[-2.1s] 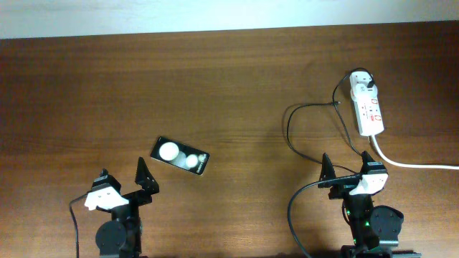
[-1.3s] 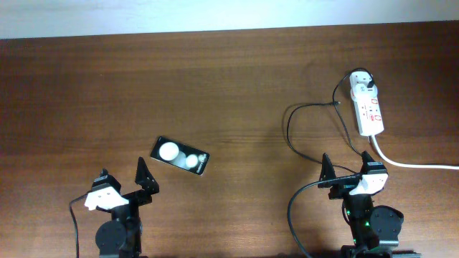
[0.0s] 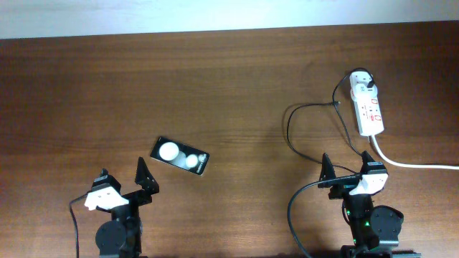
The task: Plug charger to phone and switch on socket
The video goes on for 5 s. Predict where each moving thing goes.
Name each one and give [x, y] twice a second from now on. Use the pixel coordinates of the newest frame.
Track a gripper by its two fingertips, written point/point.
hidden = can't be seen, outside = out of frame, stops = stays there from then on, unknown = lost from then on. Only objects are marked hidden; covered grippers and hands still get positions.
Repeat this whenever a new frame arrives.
robot's left gripper: [107, 170]/[140, 159] [107, 170]/[140, 159] [114, 168]/[148, 160] [99, 142]/[139, 131] [122, 141]/[158, 122] [143, 143]/[168, 115] [156, 153]/[177, 128] [171, 165]/[190, 140] [172, 173]/[189, 147] [173, 171]/[188, 147] [172, 168]/[186, 149]

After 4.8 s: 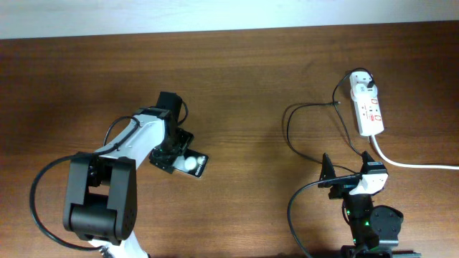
black Galaxy phone: [179, 157] [179, 158] [179, 156] [176, 147] [158, 164] [179, 169] [216, 145] [219, 141] stops
robot's left gripper: [172, 170]/[186, 148] [168, 170]/[189, 146] [170, 167]/[187, 150] [166, 152]/[187, 140] [139, 156]/[165, 139] [163, 179]/[184, 161] [208, 154]/[218, 134] [214, 149]/[219, 127] stops
robot's right gripper: [326, 154]/[363, 153] [326, 154]/[363, 153] [326, 154]/[363, 153] [326, 154]/[363, 153] [326, 154]/[363, 153] [326, 154]/[363, 153] [326, 154]/[363, 153] [298, 171]/[323, 158] [295, 173]/[305, 163] [237, 172]/[271, 159] [214, 150]/[226, 147]

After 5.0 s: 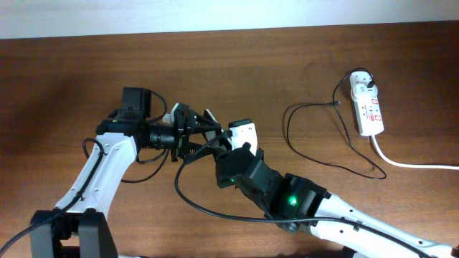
black Galaxy phone: [219, 141] [218, 141] [218, 141] [214, 150] [200, 150] [193, 147] [176, 137] [184, 166] [192, 171] [194, 169] [195, 167]
robot's left gripper: [214, 149]/[219, 127] [209, 150]/[214, 120] [139, 176]/[165, 154] [161, 173]/[176, 142] [181, 166]/[190, 130] [188, 151]/[189, 140] [172, 132]/[172, 132] [181, 160]/[181, 159] [189, 166]/[190, 165] [195, 160]/[195, 160] [195, 159]/[196, 159]
robot's right gripper: [214, 150]/[226, 147] [221, 149]/[221, 149] [228, 141]/[228, 142] [224, 157]/[224, 157] [208, 148]/[208, 148] [201, 150]/[202, 151] [206, 145]/[213, 163] [272, 186]/[304, 206] [281, 185]/[314, 204] [306, 123]/[327, 144] [295, 98]/[307, 111]

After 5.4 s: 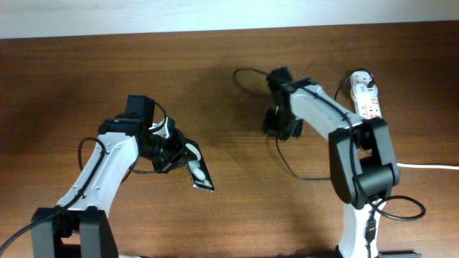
black Galaxy phone: [196, 165] [196, 164] [196, 164] [205, 142] [218, 110] [227, 99] [227, 100] [227, 102] [227, 104] [225, 103] [227, 112]
black charger cable: [327, 140] [321, 142] [321, 142] [323, 151] [320, 162] [303, 162] stops
robot's left gripper: [195, 159]/[196, 159] [195, 158]/[196, 158] [195, 158]/[196, 157] [195, 158]/[196, 158] [217, 95]/[217, 95] [227, 93]/[227, 93] [227, 93]/[227, 93] [227, 95]/[227, 95] [227, 98]/[227, 98] [226, 97]/[226, 97] [223, 95]/[223, 95]
robot's right gripper: [277, 132]/[278, 133] [257, 127]/[286, 136] [256, 112]/[276, 120] [274, 129]/[274, 129] [262, 176]/[262, 176] [235, 157]/[235, 157] [234, 157]/[234, 157] [231, 159]/[231, 159] [231, 160]/[231, 160] [230, 157]/[230, 157] [226, 150]/[226, 150]

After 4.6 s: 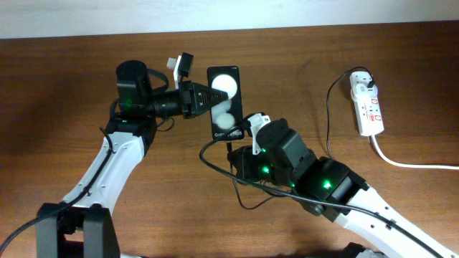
black Galaxy phone: [225, 103] [227, 114] [247, 128] [244, 148] [239, 158] [240, 163] stops
black charger cable: [301, 161] [300, 164] [309, 168] [311, 175] [310, 178] stops
robot's left gripper: [226, 97]/[226, 97] [222, 98]/[222, 98] [232, 113]/[232, 113] [237, 139]/[238, 139] [239, 153]/[240, 153] [229, 160]/[246, 158] [194, 141]/[222, 132] [109, 170]/[149, 156] [104, 175]/[146, 161] [84, 257]/[129, 248] outside
robot's right gripper: [231, 155]/[231, 155] [226, 151]/[226, 151] [257, 160]/[282, 151] [290, 188]/[328, 176] [269, 183]/[307, 175] [281, 192]/[320, 184] [287, 198]/[326, 189] [285, 194]/[323, 186] [266, 194]/[305, 186] [268, 195]/[305, 187] [265, 192]/[302, 184]

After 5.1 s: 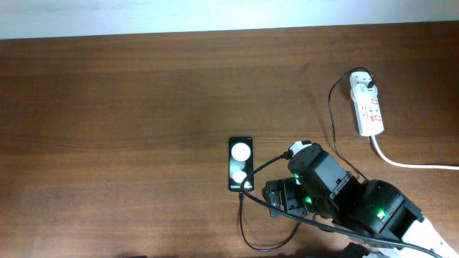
robot's left gripper: outside outside outside/[95, 242] outside/[95, 242] outside/[95, 242] outside/[95, 242] outside/[95, 242] outside/[95, 242] outside/[95, 242] outside/[95, 242] [61, 255]/[112, 240]
robot's right gripper: [265, 193]/[303, 185] [267, 195]/[305, 187] [268, 197]/[306, 189] [311, 163]/[350, 162] [399, 94]/[399, 94] [381, 104]/[381, 104] [379, 96]/[379, 96] [374, 98]/[374, 99] [370, 107]/[370, 107] [347, 75]/[347, 75] [346, 106]/[346, 106]

